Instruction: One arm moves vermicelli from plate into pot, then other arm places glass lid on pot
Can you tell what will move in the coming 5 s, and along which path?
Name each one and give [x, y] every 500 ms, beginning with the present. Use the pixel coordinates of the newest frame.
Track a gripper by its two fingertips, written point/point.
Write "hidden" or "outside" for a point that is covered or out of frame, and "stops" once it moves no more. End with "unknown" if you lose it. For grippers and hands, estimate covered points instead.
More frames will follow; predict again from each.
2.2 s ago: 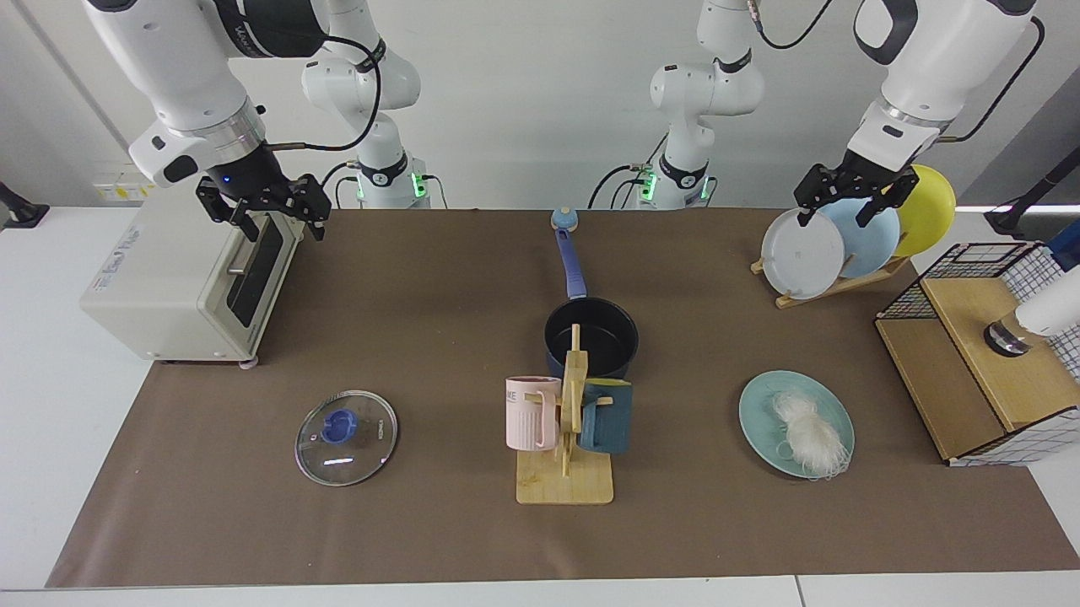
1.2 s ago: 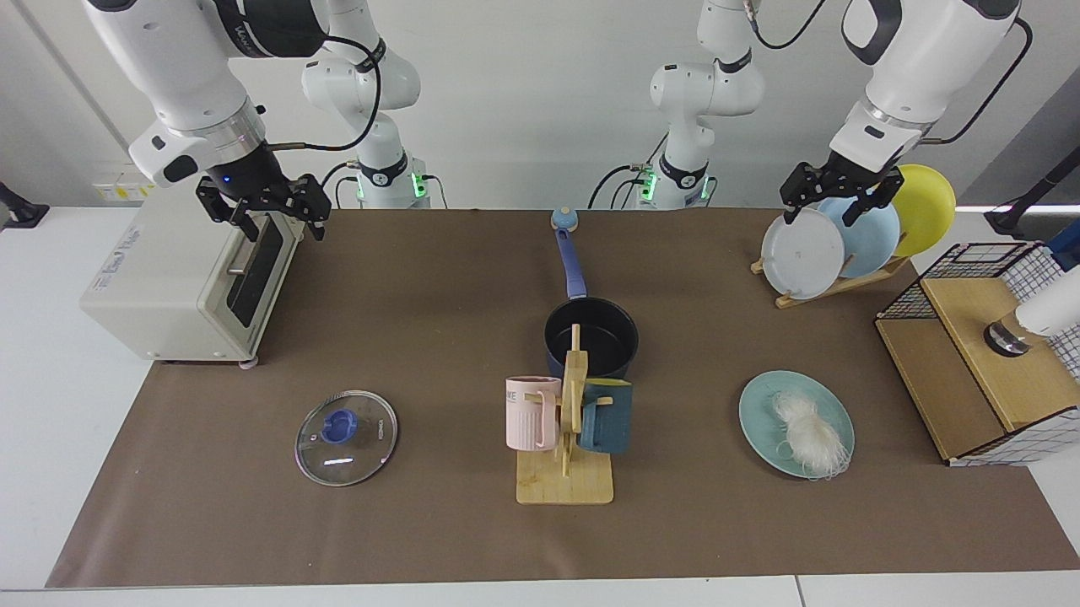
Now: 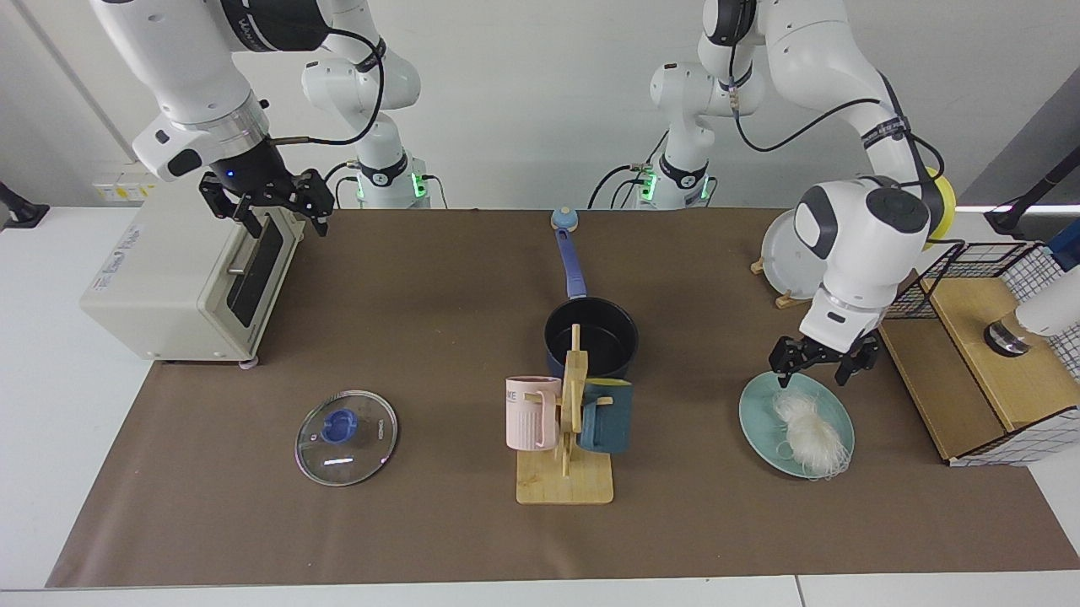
white vermicelli bundle: [810, 433] [810, 433] [812, 437] [816, 438] [815, 409] [736, 274] [662, 272] [626, 305] [604, 336] [597, 344] [592, 347]
glass lid with blue knob: [346, 437] [346, 437] [346, 437] [346, 437] [346, 437] [345, 437] [341, 437] [335, 428] [328, 405] [318, 355] [344, 303]
robot's left gripper: [782, 386]/[835, 384] [803, 425]/[850, 417] [786, 440]/[832, 431] [791, 447]/[816, 443] [797, 381]/[818, 378] [709, 262]/[731, 260] [625, 273]/[645, 271] [607, 307]/[626, 305] [581, 339]/[599, 337] [573, 345]/[608, 340] [675, 295]/[723, 288]
robot's right gripper: [263, 235]/[324, 234] [265, 233]/[326, 231] [267, 310]/[328, 309] [283, 407]/[340, 407] [304, 427]/[356, 426] [313, 427]/[361, 426] [322, 428]/[356, 427] [319, 424]/[353, 423] [305, 379]/[342, 378] [298, 299]/[336, 297] [379, 277]/[416, 275]

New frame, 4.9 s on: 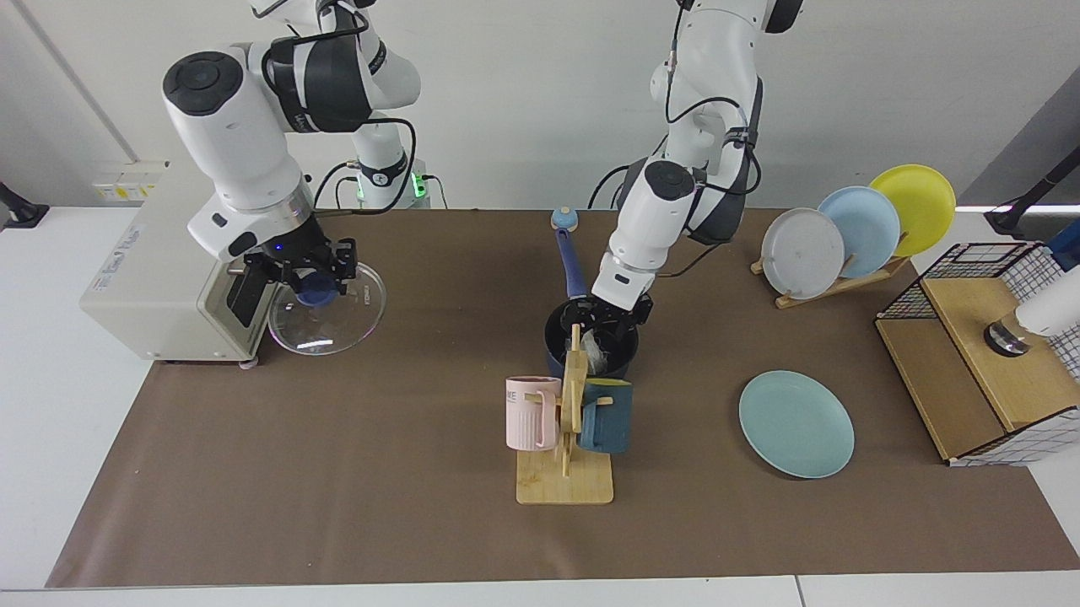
glass lid with blue knob: [326, 307] [490, 272] [569, 306] [586, 332] stops
robot's left gripper: [658, 304]/[705, 296] [798, 261]/[850, 258] [826, 259]/[878, 256] [814, 261]/[866, 257] stops
robot's right gripper: [365, 280]/[402, 278] [473, 256]/[508, 256] [556, 292]/[587, 294] [572, 316]/[603, 317] [574, 319]/[605, 319] [581, 320]/[612, 319] [577, 326]/[608, 325] [579, 325]/[609, 324] [580, 325]/[610, 323] [574, 322]/[620, 319] [552, 299]/[604, 299]

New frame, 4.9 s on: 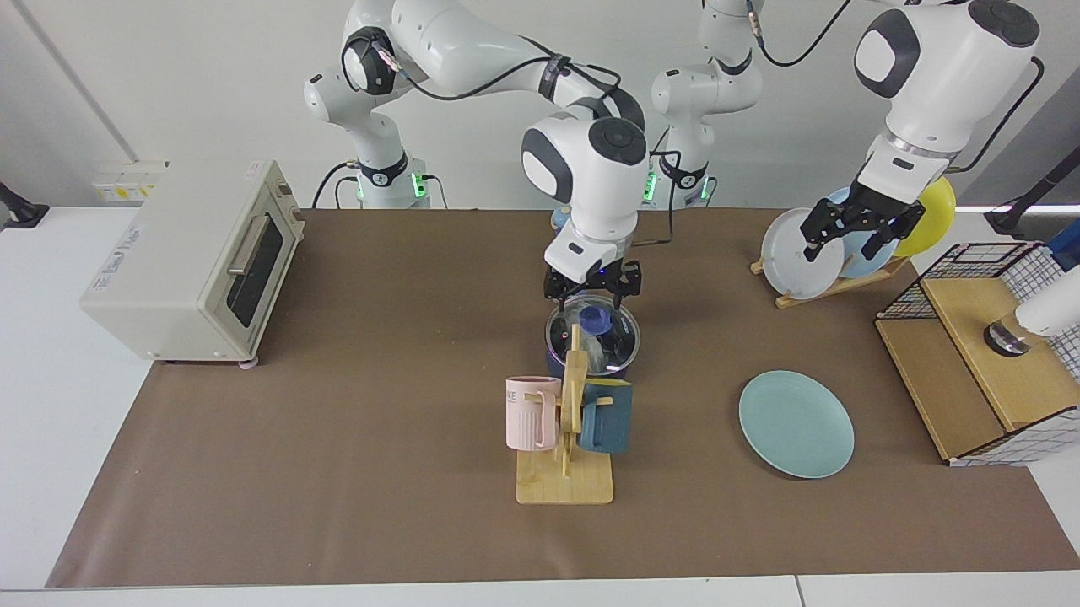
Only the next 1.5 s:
robot's right gripper: [565, 311]/[615, 309] [424, 269]/[483, 276] [286, 253]/[345, 259] [258, 260]/[315, 265]

